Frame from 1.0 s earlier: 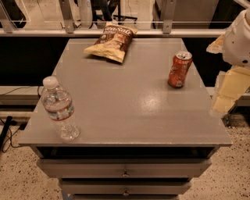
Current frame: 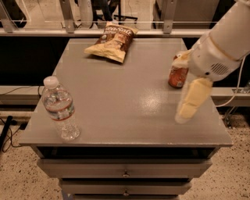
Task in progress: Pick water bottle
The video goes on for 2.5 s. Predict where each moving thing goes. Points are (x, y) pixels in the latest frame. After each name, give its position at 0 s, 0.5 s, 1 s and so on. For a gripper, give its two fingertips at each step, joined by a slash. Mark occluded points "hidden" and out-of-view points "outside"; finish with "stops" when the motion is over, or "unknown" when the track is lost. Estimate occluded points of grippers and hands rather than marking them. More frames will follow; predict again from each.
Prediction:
robot gripper: (180, 121)/(173, 64) (137, 124)/(134, 72) (102, 126)/(106, 77) (77, 130)/(88, 80) (55, 132)/(71, 81) (45, 120)/(61, 85)

